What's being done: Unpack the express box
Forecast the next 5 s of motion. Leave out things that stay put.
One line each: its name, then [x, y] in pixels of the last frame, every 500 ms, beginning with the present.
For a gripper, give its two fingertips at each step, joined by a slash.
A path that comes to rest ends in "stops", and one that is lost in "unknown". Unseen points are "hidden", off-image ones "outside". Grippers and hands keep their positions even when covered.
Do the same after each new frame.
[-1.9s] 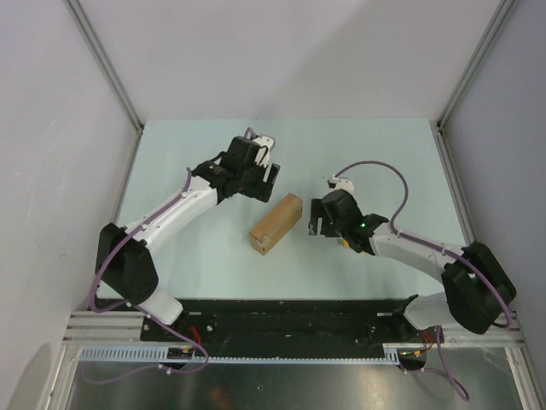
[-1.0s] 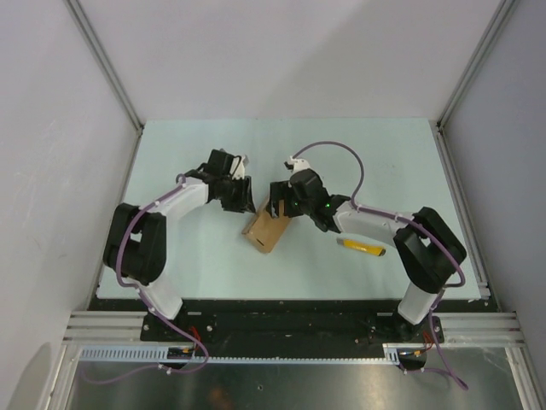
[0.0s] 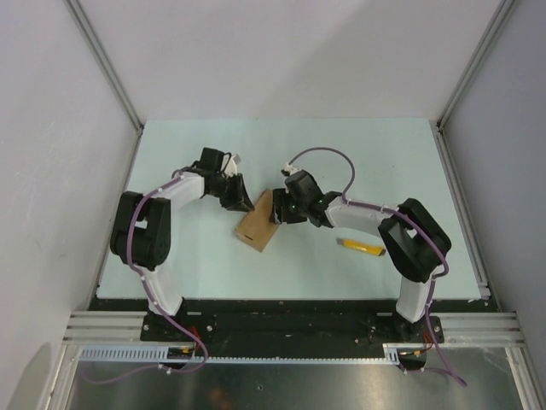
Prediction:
brown cardboard box: [262, 220] [269, 224] [271, 227] [271, 227] [270, 227] stops
robot's left gripper: [250, 210]/[253, 209] [254, 218]/[257, 217] [257, 224]/[258, 223] [257, 225]/[258, 225] [252, 225]/[253, 224] [250, 225]/[250, 225] [248, 225]/[251, 223] [251, 208]/[258, 203] [255, 210]/[257, 208] [253, 210]/[254, 209] [246, 216]/[247, 215]
robot's right gripper: [272, 219]/[286, 218] [282, 206]/[293, 207] [271, 214]/[290, 212] [275, 217]/[289, 215] [276, 215]/[288, 214] stops

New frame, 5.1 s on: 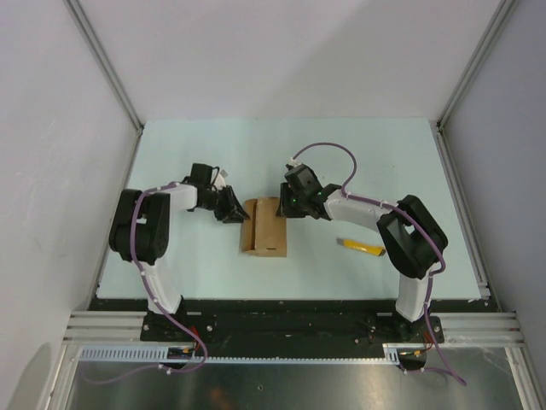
brown cardboard box: [266, 227] [267, 227] [266, 221] [268, 222] [271, 220] [271, 219] [270, 224] [269, 226] [268, 227] [264, 224] [254, 209]
lime green tube: hidden hidden hidden hidden [279, 226] [276, 226] [276, 234] [277, 235] [278, 233] [278, 209] [304, 191]
robot's left gripper: [246, 220]/[249, 218] [252, 221]/[252, 221] [250, 211]/[250, 211] [251, 212]/[251, 212] [250, 206]/[250, 206] [252, 202]/[252, 202] [249, 209]/[249, 209] [246, 212]/[246, 212] [240, 214]/[240, 214] [235, 213]/[235, 213] [227, 194]/[228, 194]
robot's right gripper: [280, 214]/[286, 214] [277, 214]/[296, 213] [272, 204]/[297, 200] [265, 220]/[289, 212] [284, 214]/[299, 211] [287, 211]/[304, 207] [267, 225]/[282, 220] [270, 233]/[285, 228] [273, 233]/[281, 230] [271, 201]/[278, 200] [300, 180]/[307, 180]

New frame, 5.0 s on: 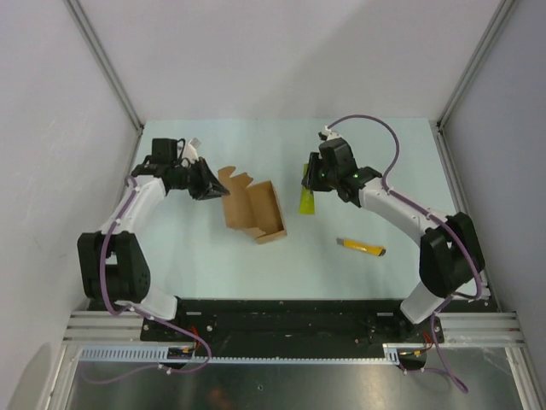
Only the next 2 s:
lime green tube: [307, 190] [316, 217] stops
robot's left gripper: [227, 193]/[228, 192] [225, 188]/[231, 184] [209, 183]/[227, 173] [174, 194]/[201, 187] [169, 199]/[197, 191]
robot's right gripper: [303, 182]/[310, 183] [309, 210]/[321, 209] [308, 196]/[335, 196] [350, 175]/[381, 182] [382, 191]/[413, 206]

